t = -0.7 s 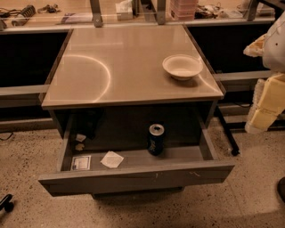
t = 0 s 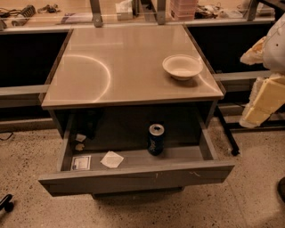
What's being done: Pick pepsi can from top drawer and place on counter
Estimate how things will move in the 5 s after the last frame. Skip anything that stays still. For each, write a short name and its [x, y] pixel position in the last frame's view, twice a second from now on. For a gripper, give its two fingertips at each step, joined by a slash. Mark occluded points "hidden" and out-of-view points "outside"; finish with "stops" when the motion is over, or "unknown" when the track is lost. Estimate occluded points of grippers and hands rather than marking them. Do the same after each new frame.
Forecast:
robot gripper with yellow fingers: [241, 60]/[243, 124] [220, 86]/[221, 119] [199, 112]/[199, 115] [189, 122]/[189, 125] [179, 131]/[178, 134] [170, 138]/[170, 141] [164, 138]/[164, 141] [165, 132]/[161, 146] [170, 118]/[159, 161] [168, 116]/[156, 162] [162, 118]/[152, 158]

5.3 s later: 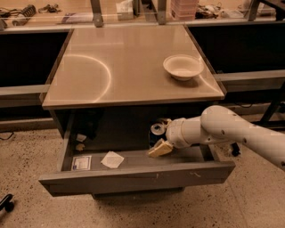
blue pepsi can: [157, 139] [155, 142] [153, 143] [148, 128] [143, 111] [140, 95] [139, 84] [141, 75] [141, 72] stops
robot gripper with yellow fingers: [158, 120]/[149, 155] [153, 127]/[146, 149] [152, 128]/[146, 150] [146, 111]/[139, 134] [141, 94]/[135, 118] [138, 76]/[131, 102] [138, 65]/[131, 91] [139, 57]/[133, 82] [141, 54]/[132, 78] stops

